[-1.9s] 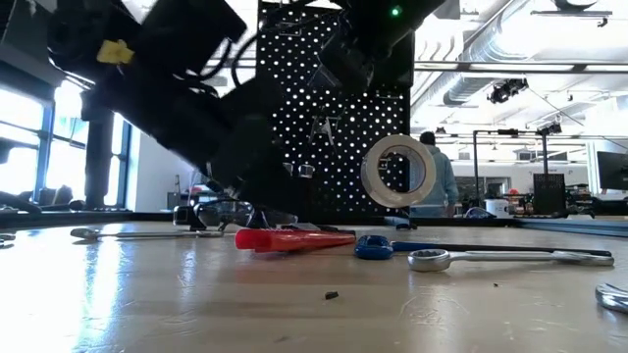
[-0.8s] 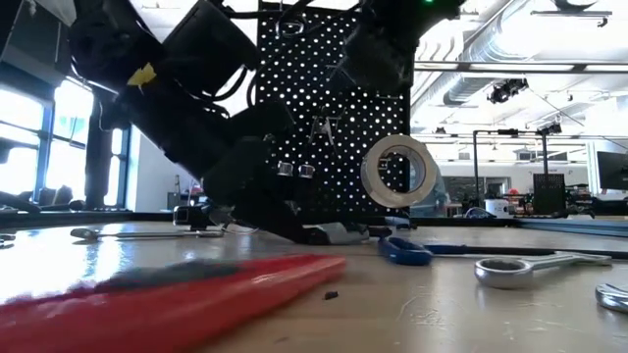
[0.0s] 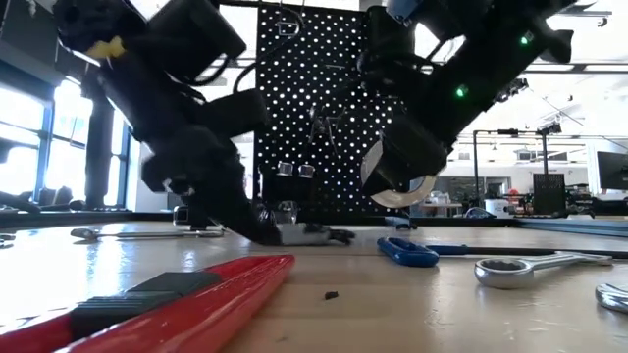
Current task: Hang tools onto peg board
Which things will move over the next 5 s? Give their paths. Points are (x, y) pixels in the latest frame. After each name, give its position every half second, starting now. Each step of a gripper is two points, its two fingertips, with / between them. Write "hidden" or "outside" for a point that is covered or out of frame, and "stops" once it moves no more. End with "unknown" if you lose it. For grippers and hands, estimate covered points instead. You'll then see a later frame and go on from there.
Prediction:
grey and black tool: (304, 234) (285, 235) (285, 235) (297, 235) (325, 236) (326, 236) (319, 237) (319, 237) (312, 237) (297, 236) (292, 237)
robot's left gripper: (258, 237)/(258, 239) (262, 176)/(259, 176) (275, 220)/(273, 226) (276, 249)/(274, 254) (281, 247)/(280, 247) (289, 217)/(287, 218) (308, 194)/(300, 193) (311, 222)/(300, 222) (320, 227)/(309, 234) (306, 257)/(292, 265) (291, 267)/(277, 276)
robot's right gripper: (359, 201)/(366, 192) (351, 195)/(357, 186) (349, 194)/(355, 185) (343, 193)/(350, 186) (344, 219)/(350, 218) (344, 217)/(344, 219) (347, 216)/(346, 216) (345, 213)/(346, 213) (333, 261)/(337, 254) (331, 280)/(333, 270) (334, 278)/(335, 270)

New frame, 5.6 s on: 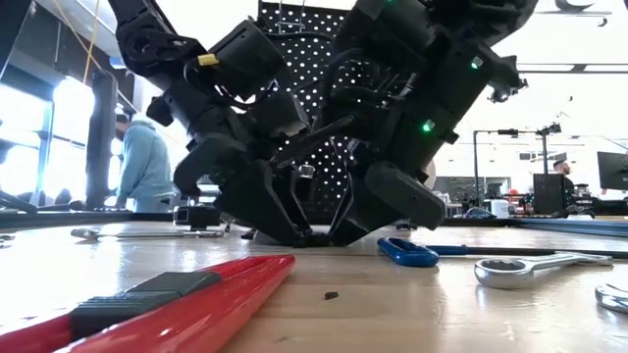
grey and black tool: (286, 237) (270, 235) (258, 231) (272, 171) (273, 127) (279, 130) (282, 140) (285, 151) (286, 160) (286, 167) (285, 175)
robot's left gripper: (286, 265)/(269, 272) (278, 245)/(261, 251) (274, 230)/(258, 237) (285, 167)/(277, 174) (287, 122)/(288, 129) (287, 123)/(289, 130) (291, 149)/(292, 158) (296, 140)/(298, 149) (293, 145)/(295, 153) (292, 144)/(295, 154) (288, 143)/(291, 152)
robot's right gripper: (331, 254)/(331, 246) (331, 212)/(332, 208) (333, 212)/(333, 208) (332, 212)/(333, 207) (327, 208)/(328, 204) (320, 202)/(321, 199) stops

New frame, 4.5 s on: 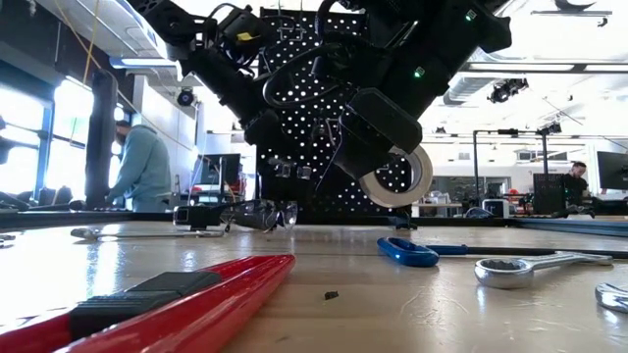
silver combination wrench: (5, 237) (5, 237) (5, 237) (5, 237) (5, 237) (5, 237) (5, 237) (34, 238) (76, 218) (150, 157) (232, 86)
flat dark metal tool: (4, 246) (4, 246) (4, 246) (4, 246) (4, 246) (4, 246) (4, 246) (19, 248) (26, 247) stops
robot's left gripper: (292, 144)/(295, 154) (288, 143)/(291, 152) (242, 131)/(239, 135) (203, 142)/(188, 141) (109, 182)/(58, 172) (25, 180)/outside (20, 241)/outside outside (56, 225)/(56, 225) (171, 146)/(171, 146) (228, 95)/(228, 95)
robot's right gripper: (316, 199)/(318, 196) (317, 200)/(318, 196) (319, 200)/(320, 196) (328, 207)/(328, 203) (306, 193)/(305, 190) (294, 182)/(293, 179) (289, 177)/(289, 176) (288, 176)/(288, 175) (287, 175)/(287, 173) (289, 176)/(290, 173) (335, 132)/(335, 130)

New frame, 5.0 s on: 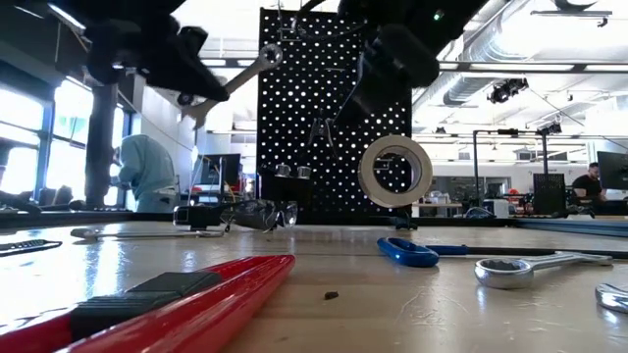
silver combination wrench: (232, 86) (245, 59) (258, 32) (267, 24) (268, 28) (266, 31) (275, 45) (279, 50) stops
robot's left gripper: (228, 95)/(228, 95) (264, 36)/(264, 36) (267, 30)/(267, 30) (269, 35)/(269, 35) (271, 31)/(271, 31) (267, 42)/(267, 42) (283, 58)/(284, 57) (268, 62)/(271, 56) (234, 71)/(236, 63) (180, 116)/(173, 101) (136, 156)/(127, 142)
robot's right gripper: (335, 132)/(335, 130) (367, 93)/(368, 93) (371, 94)/(371, 93) (370, 93)/(370, 92) (369, 92)/(370, 91) (369, 92)/(369, 91) (366, 90)/(367, 89) (378, 100)/(377, 99) (379, 121)/(375, 123) (358, 119)/(355, 122) (297, 161)/(296, 163)

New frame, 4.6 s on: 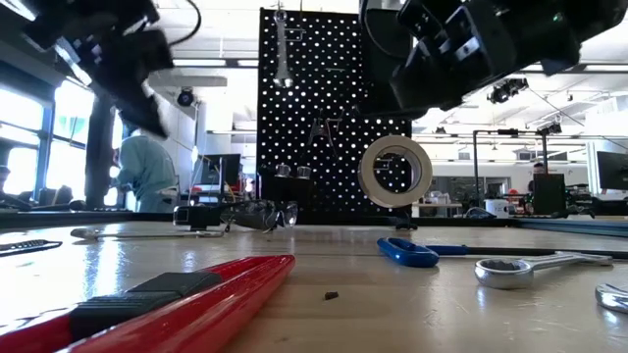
silver combination wrench: (146, 234) (145, 233) (143, 232) (141, 231) (148, 232) (155, 234) (163, 234) (177, 230) (190, 227) (197, 227) (203, 227)
robot's left gripper: (164, 137)/(156, 123) (124, 161)/(114, 148) (82, 205)/(66, 204) (92, 222)/(80, 228) (90, 234)/(78, 242) (105, 203)/(96, 206) (110, 217)/(108, 218) (113, 238)/(111, 239) (133, 234)/(132, 235) (149, 232)/(148, 233) (153, 233)/(152, 234)
robot's right gripper: (352, 119)/(349, 123) (278, 167)/(277, 168) (237, 162)/(238, 163) (237, 162)/(238, 162) (236, 159)/(236, 159) (239, 162)/(240, 162) (236, 156)/(238, 156) (236, 154)/(238, 154) (239, 167)/(239, 168) (215, 237)/(218, 232) (239, 256)/(240, 252)

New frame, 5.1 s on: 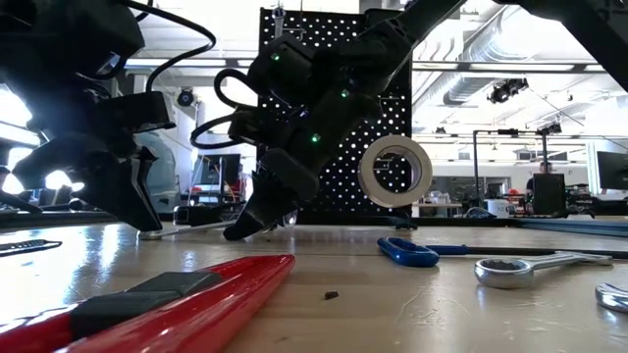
silver combination wrench: (204, 227) (217, 227) (240, 223) (269, 160) (301, 68) hidden hidden hidden hidden hidden hidden
robot's left gripper: (154, 232)/(153, 233) (163, 217)/(162, 218) (180, 132)/(180, 131) (180, 95)/(181, 92) (180, 96)/(182, 94) (173, 124)/(175, 123) (173, 127)/(174, 126) (195, 72)/(198, 63) (233, 48)/(237, 37) (262, 23)/(268, 12) (270, 12)/outside
robot's right gripper: (238, 257)/(239, 253) (244, 260)/(245, 257) (277, 233)/(277, 230) (290, 171)/(292, 168) (320, 82)/(324, 78) (323, 27)/(329, 22) (336, 3)/outside outside (288, 1)/outside (278, 18)/(288, 15) (277, 21)/(287, 18)

